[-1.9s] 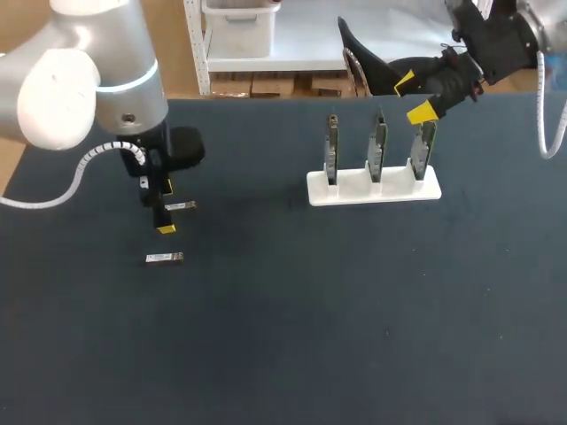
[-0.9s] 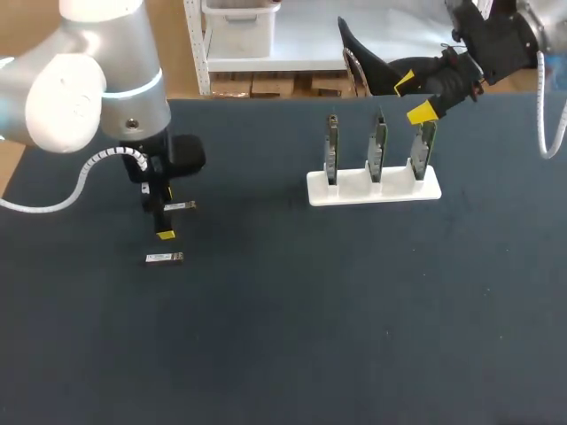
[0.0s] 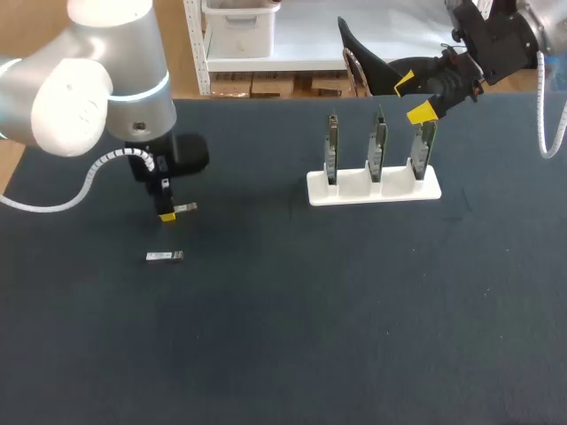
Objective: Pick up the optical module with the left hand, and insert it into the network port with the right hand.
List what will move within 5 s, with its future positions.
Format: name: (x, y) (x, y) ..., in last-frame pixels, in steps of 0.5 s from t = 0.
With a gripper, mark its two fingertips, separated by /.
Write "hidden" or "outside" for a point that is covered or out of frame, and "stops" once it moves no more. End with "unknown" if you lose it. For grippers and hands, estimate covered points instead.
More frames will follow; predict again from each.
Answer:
silver optical module: (181, 208) (193, 160) (226, 92) (283, 60) (340, 28) (373, 47) (382, 65) (386, 76) (387, 82) stops
robot's left gripper: (168, 212)/(169, 217) (181, 166)/(183, 172) (214, 100)/(217, 105) (271, 47)/(274, 51) (337, 40)/(339, 45) (373, 58)/(375, 62) (382, 75)/(384, 79) (388, 86)/(389, 91) (388, 91)/(389, 95) (386, 95)/(388, 99) (385, 96)/(387, 100)

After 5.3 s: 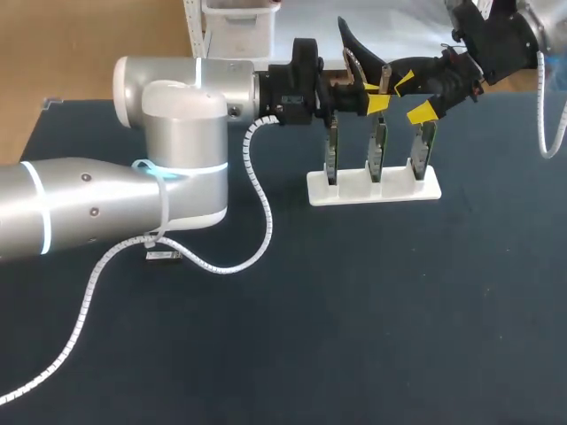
robot's left gripper: (384, 96)/(386, 100) (383, 99)/(385, 103) (385, 100)/(387, 104) (385, 100)/(387, 104) (385, 100)/(387, 104) (385, 100)/(387, 104) (385, 100)/(387, 104) (385, 100)/(387, 104) (385, 100)/(387, 104) (381, 94)/(389, 113) (366, 100)/(376, 127)
robot's right gripper: (409, 118)/(398, 93) (409, 118)/(398, 93) (409, 118)/(398, 93) (408, 107)/(394, 79) (394, 95)/(382, 66) (388, 91)/(378, 63) (386, 88)/(376, 60) (383, 85)/(377, 66) (381, 80)/(380, 76) (383, 80)/(382, 76) (386, 79)/(384, 74)

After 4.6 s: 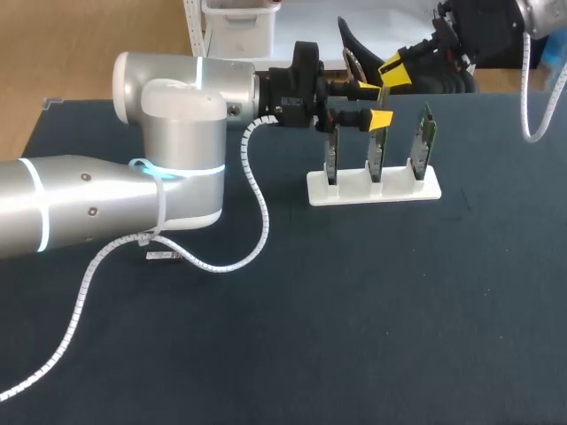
silver optical module: (385, 89) (389, 91) (391, 92) (391, 92) (391, 94) (389, 98) (384, 102) stops
robot's left gripper: (378, 95)/(388, 116) (366, 104)/(375, 131) (370, 108)/(377, 134) (365, 112)/(372, 139) stops
robot's right gripper: (383, 79)/(382, 75) (387, 80)/(385, 75) (389, 81)/(388, 76) (389, 80)/(387, 75) (389, 81)/(387, 76) (388, 89)/(386, 84) (384, 95)/(382, 90) stops

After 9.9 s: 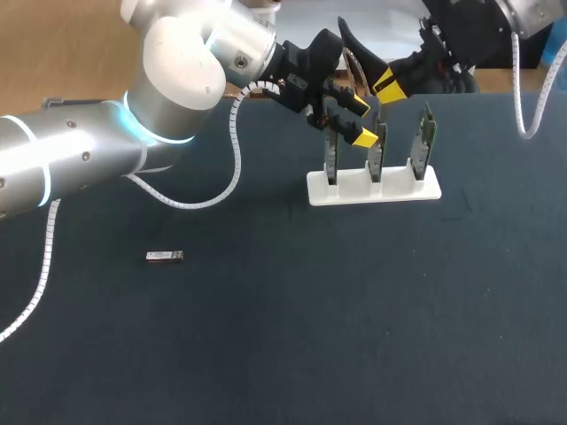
silver optical module: (383, 105) (383, 107) (383, 108) (383, 108) (383, 108) (382, 111) (381, 116) (380, 125) stops
robot's right gripper: (379, 97)/(377, 92) (380, 99)/(377, 95) (380, 102)/(378, 96) (386, 103)/(375, 76) (382, 91)/(376, 76) (378, 91)/(378, 91) (377, 102)/(377, 101) (376, 110)/(376, 109) (376, 110)/(376, 110) (403, 78)/(403, 78) (448, 92)/(448, 92)

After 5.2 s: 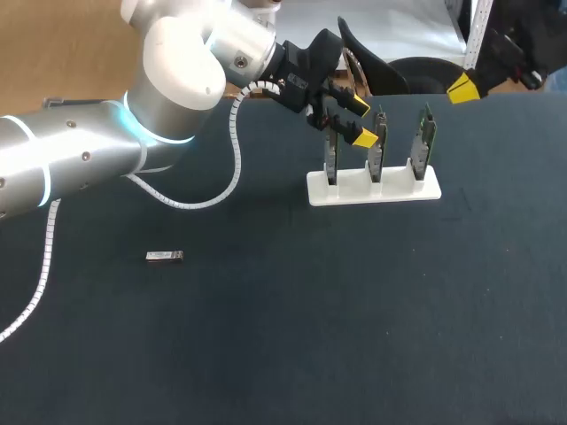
robot's left gripper: (366, 113)/(373, 140) (366, 113)/(373, 140) (368, 95)/(375, 124) (326, 43)/(330, 83) (190, 98)/(193, 142) (145, 181)/(149, 234) (140, 213)/(143, 261) (156, 223)/(153, 266) (154, 233)/(151, 275) (151, 238)/(149, 279) (152, 239)/(151, 280)
robot's right gripper: (449, 97)/(449, 97) (452, 99)/(451, 98) (458, 109)/(445, 89) (461, 114)/(443, 85) stops

